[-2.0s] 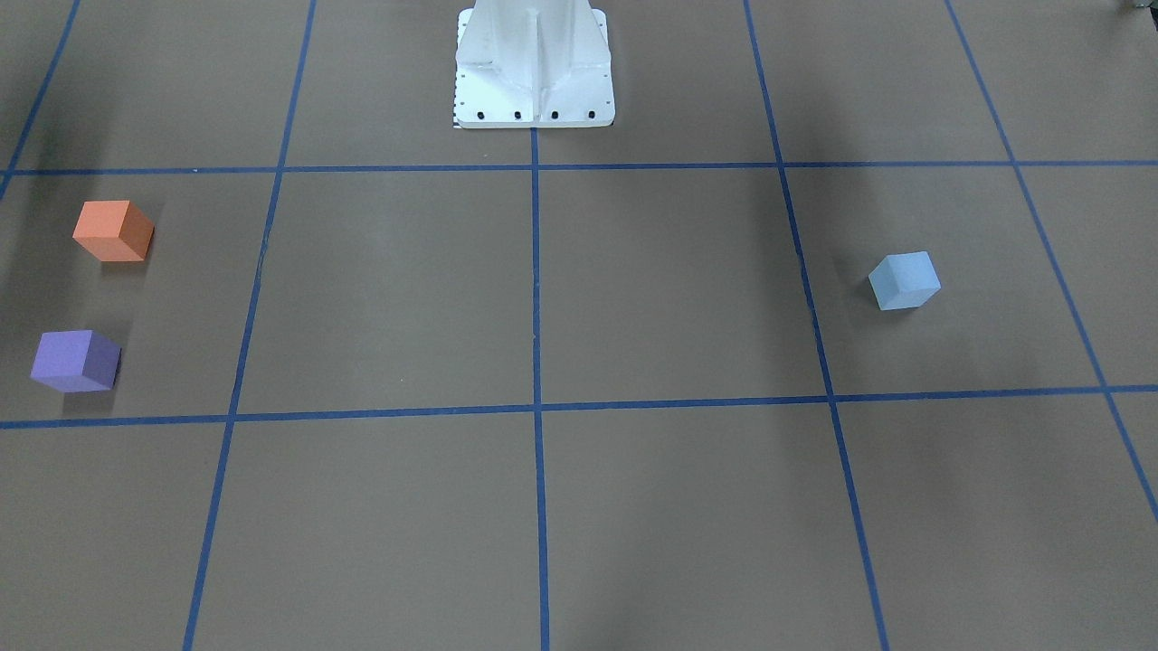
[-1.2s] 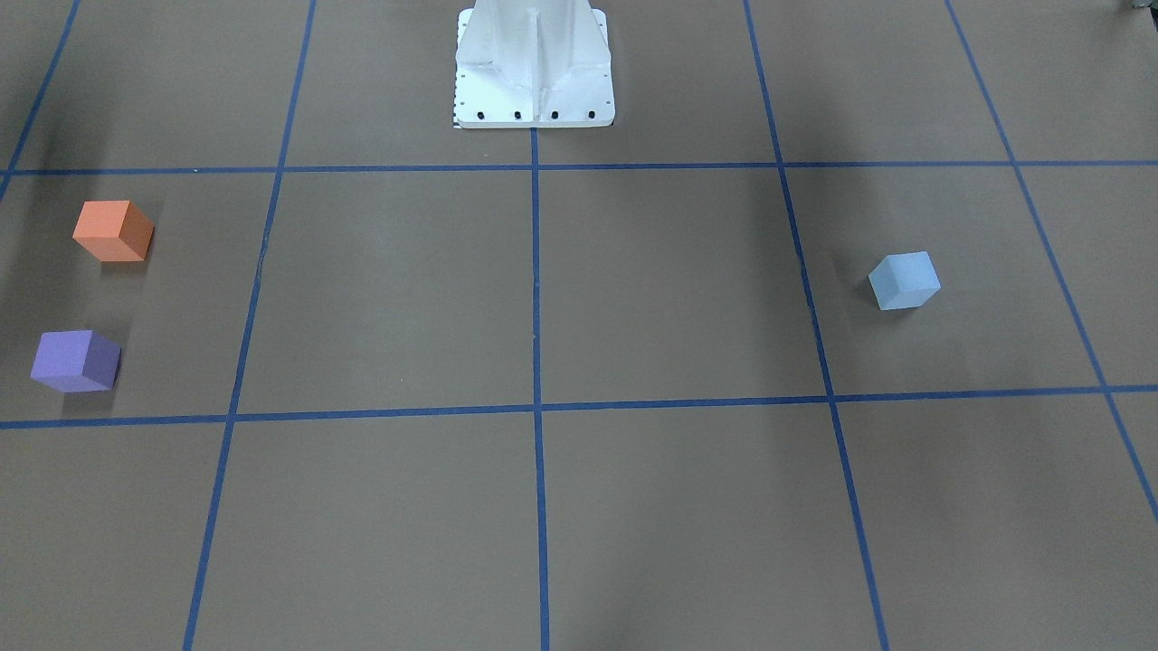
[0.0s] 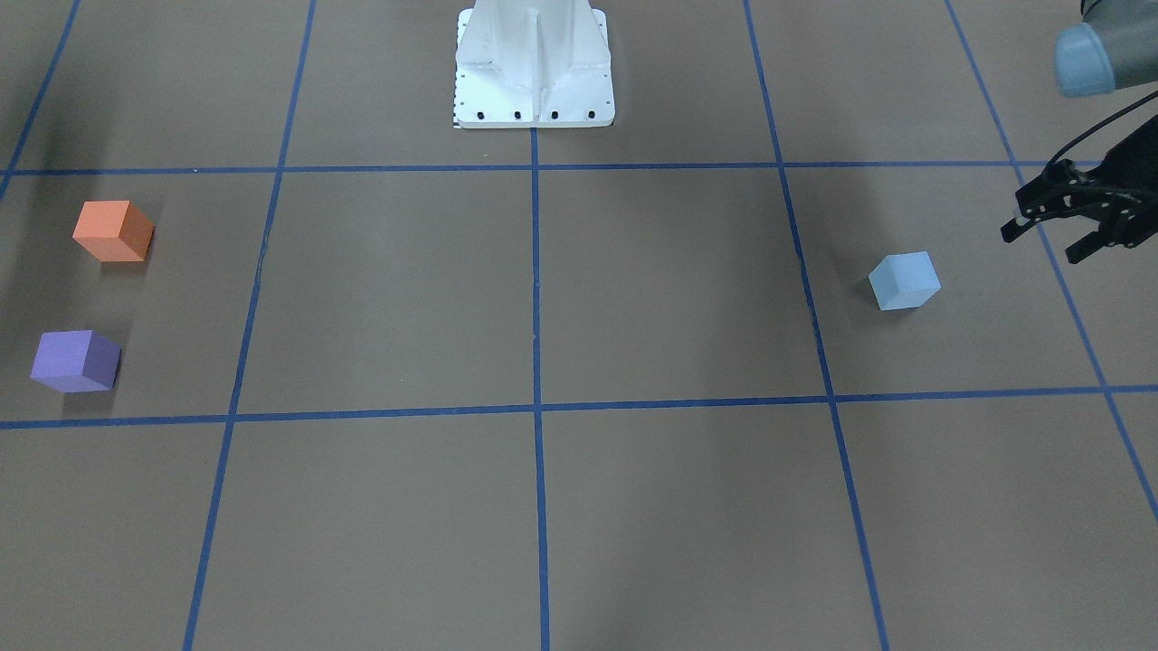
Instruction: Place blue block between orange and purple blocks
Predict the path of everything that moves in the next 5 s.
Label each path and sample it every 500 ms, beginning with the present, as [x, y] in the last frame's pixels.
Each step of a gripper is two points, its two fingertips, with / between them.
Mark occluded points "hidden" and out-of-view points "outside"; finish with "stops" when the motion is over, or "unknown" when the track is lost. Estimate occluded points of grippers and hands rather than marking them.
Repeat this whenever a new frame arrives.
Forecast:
light blue block: [903, 280] [903, 280] [903, 280] [903, 280] [897, 280] [793, 275] [651, 267] [539, 277] [505, 298] [522, 318] [527, 324]
robot's left gripper: [1071, 259]/[1009, 238] [991, 278]/[930, 274] [941, 270]/[884, 270] [937, 274]/[880, 276] [919, 278]/[877, 279] [865, 287]/[825, 283] [704, 263]/[658, 262] [527, 261]/[484, 263] [524, 307]/[483, 308] [550, 321]/[504, 322] [571, 319]/[503, 319]

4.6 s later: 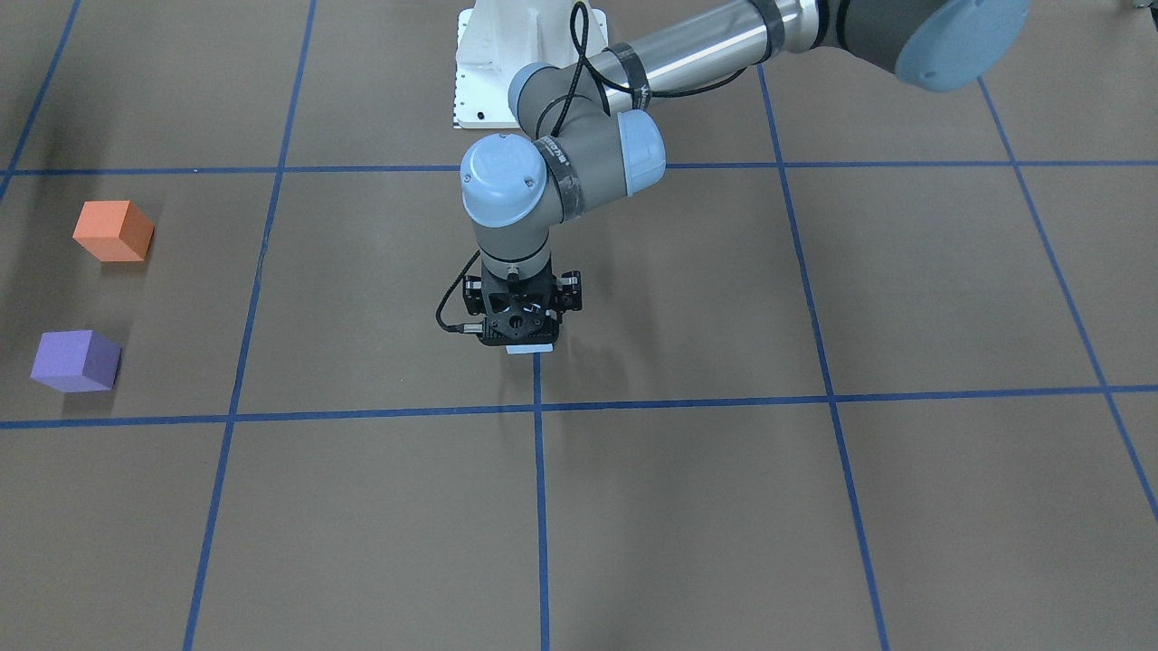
light blue block: [527, 324] [527, 324] [527, 324] [527, 324] [527, 324] [527, 324] [527, 324] [527, 324] [527, 324] [441, 320] [333, 315]
robot's left gripper: [557, 319]/[501, 321] [585, 322]/[514, 320] [769, 357]/[686, 353] [978, 367]/[894, 369] [1149, 336]/[1061, 322] outside outside outside outside outside outside
robot's right gripper: outside outside outside outside [170, 266]/[86, 303] [444, 286]/[365, 303] [555, 303]/[485, 312] [558, 314]/[493, 322] [552, 311]/[493, 318] [539, 318]/[499, 323] [433, 316]/[389, 321]

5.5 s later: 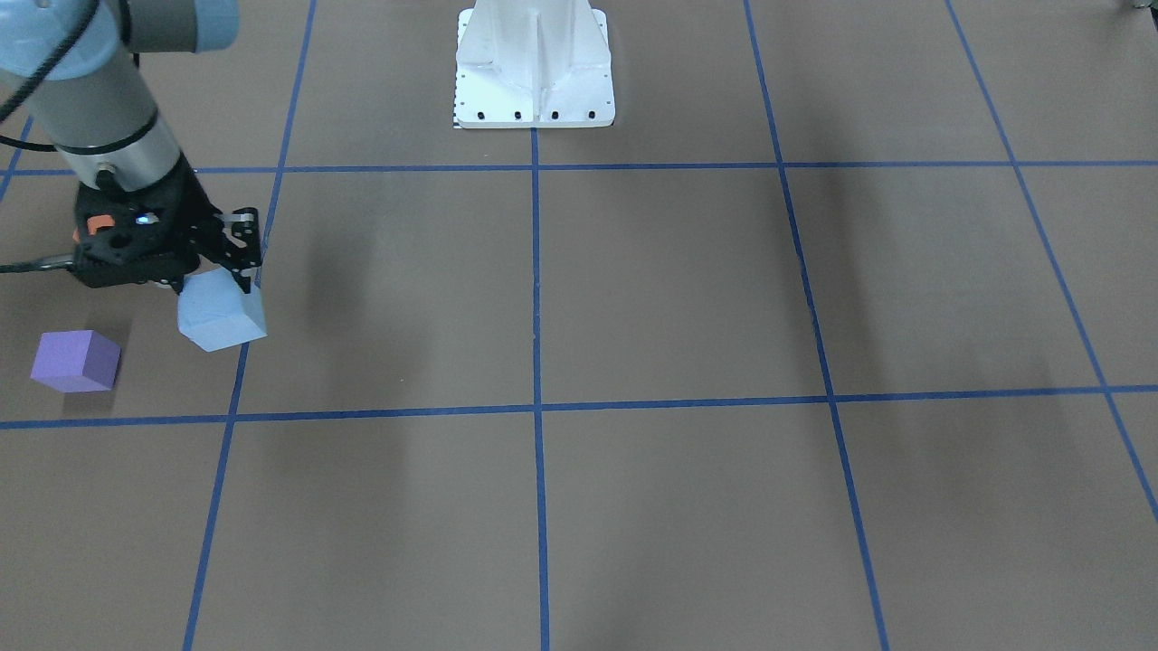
light blue block: [221, 309] [48, 284] [59, 285] [81, 287] [91, 285] [101, 283] stops
robot's right gripper: [249, 290]/[197, 298] [70, 266]/[16, 271] [69, 273]/[24, 272] [108, 276]/[67, 273] [120, 275]/[78, 272] [134, 273]/[67, 268] [114, 267]/[44, 266] outside outside outside outside

